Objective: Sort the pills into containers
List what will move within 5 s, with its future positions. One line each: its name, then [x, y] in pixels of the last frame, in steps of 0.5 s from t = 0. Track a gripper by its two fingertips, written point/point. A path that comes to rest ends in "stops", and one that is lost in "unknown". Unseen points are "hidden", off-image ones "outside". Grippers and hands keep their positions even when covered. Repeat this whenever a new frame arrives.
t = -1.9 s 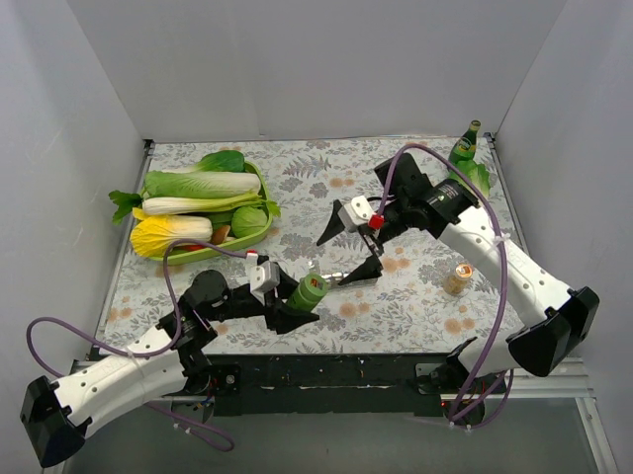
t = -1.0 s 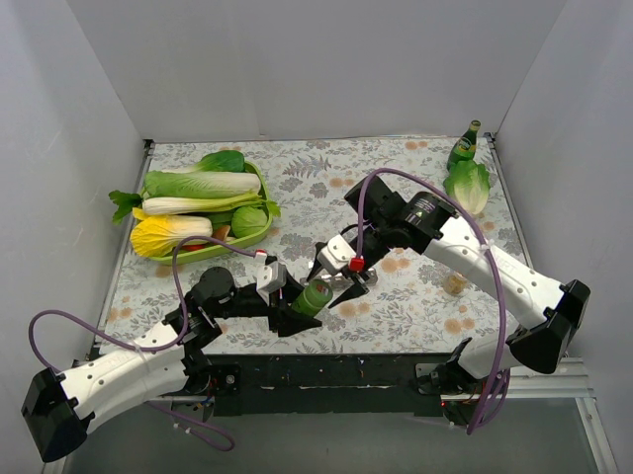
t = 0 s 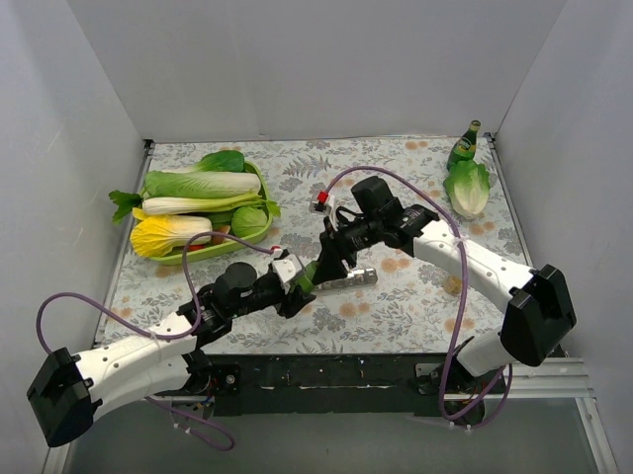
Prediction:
green pill bottle: [308, 277] [308, 279] [313, 295] [315, 299] [312, 291] [304, 269] [307, 289] [309, 308] [308, 298] [305, 281] [301, 277]
robot's left gripper: [305, 277]/[315, 293] [313, 272]/[321, 290] [324, 298]/[325, 318] [325, 302]/[326, 322] [317, 288]/[323, 306] [305, 267]/[316, 283] [313, 298]/[317, 318] [320, 311]/[321, 330] [321, 312]/[321, 331] [307, 280]/[316, 297] [303, 272]/[313, 290]
robot's right gripper: [312, 281]/[315, 269] [328, 289]/[316, 261] [336, 305]/[310, 270] [330, 310]/[312, 286] [316, 295]/[309, 275] [308, 287]/[310, 264] [336, 295]/[312, 259] [336, 324]/[306, 295] [325, 315]/[308, 297] [312, 287]/[311, 270] [321, 274]/[313, 246]

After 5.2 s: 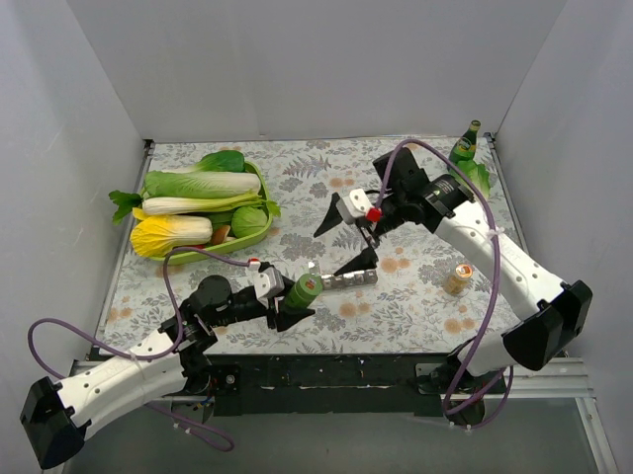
green pill bottle: [302, 294] [307, 310] [309, 310] [305, 289] [301, 273] [307, 302] [310, 309] [311, 291] [309, 290] [312, 304] [313, 304]
robot's left gripper: [309, 290]/[315, 309] [317, 309]/[319, 328] [318, 309]/[320, 329] [306, 286]/[315, 303] [302, 269]/[313, 284] [317, 306]/[320, 324] [320, 313]/[321, 331] [308, 284]/[317, 300] [311, 281]/[319, 298] [321, 308]/[323, 326] [323, 308]/[324, 327]
robot's right gripper: [332, 274]/[313, 237] [335, 325]/[304, 297] [325, 315]/[306, 295] [314, 297]/[310, 278] [315, 287]/[311, 263] [335, 315]/[309, 282] [325, 315]/[309, 296] [318, 287]/[320, 276] [329, 282]/[324, 254] [337, 316]/[313, 282] [330, 312]/[317, 293]

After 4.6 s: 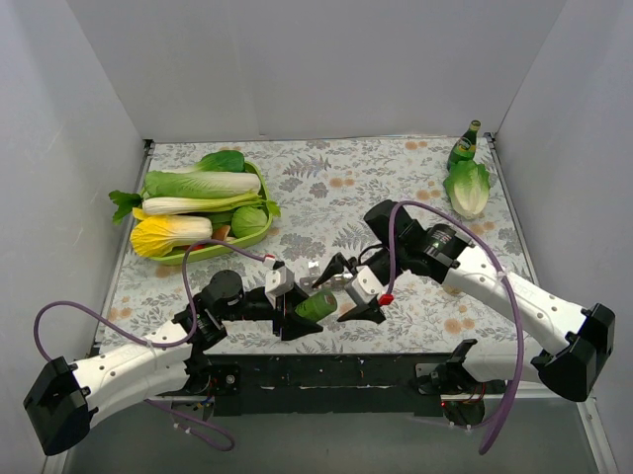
green pill bottle: [314, 308] [312, 302] [311, 296] [311, 292] [313, 294] [318, 293] [352, 273] [405, 257] [459, 241] [468, 234] [469, 233]
robot's left gripper: [322, 309]/[323, 327] [322, 305]/[324, 323] [310, 280]/[319, 296] [316, 292]/[322, 310] [319, 295]/[324, 313] [319, 293]/[325, 314] [295, 267]/[317, 296] [283, 269]/[309, 293] [283, 270]/[310, 292] [278, 268]/[307, 275] [276, 262]/[300, 261]
robot's right gripper: [336, 320]/[312, 288] [329, 312]/[317, 291] [324, 293]/[327, 278] [333, 297]/[317, 259] [324, 307]/[310, 281] [324, 304]/[314, 283] [375, 257]/[378, 237] [457, 246]/[468, 233] [460, 236]/[479, 216] [390, 296]/[380, 265] [358, 296]/[345, 268]

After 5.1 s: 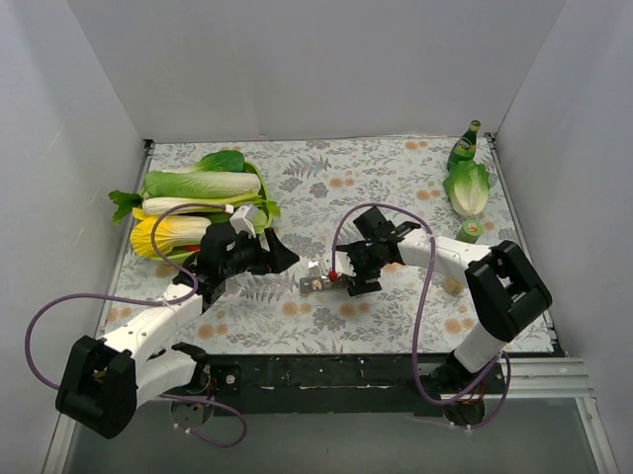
robot's left gripper: [279, 258]/[298, 257] [293, 250]/[300, 248] [300, 253]/[304, 252] [306, 260]/[308, 259] [308, 266]/[310, 266] [312, 278]/[314, 278] [314, 265]/[316, 265] [313, 271]/[314, 271] [314, 275]/[315, 275] [314, 269]/[315, 268] [306, 291]/[308, 291]
robot's right gripper: [356, 292]/[346, 265] [352, 285]/[347, 269] [351, 284]/[347, 270] [349, 285]/[345, 271] [347, 284]/[343, 270] [345, 283]/[342, 269] stops

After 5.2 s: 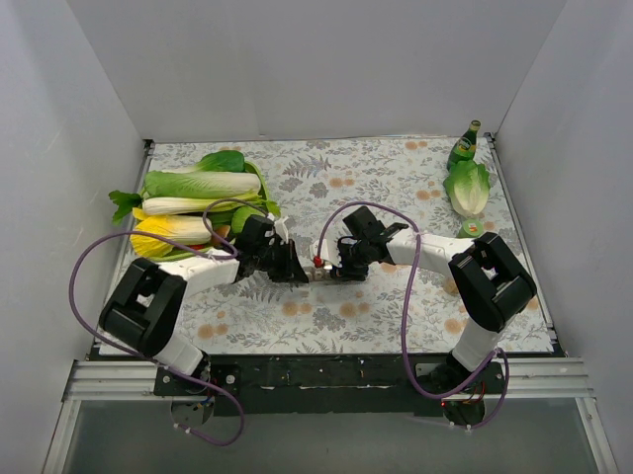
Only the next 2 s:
robot's left gripper: [307, 280]/[308, 280] [309, 261]/[310, 260] [305, 273]/[309, 273] [271, 237]/[297, 239] [242, 201]/[275, 205]
robot's right gripper: [343, 280]/[341, 266] [343, 280]/[341, 266] [342, 280]/[341, 266] [345, 290]/[341, 261] [375, 199]/[394, 168]

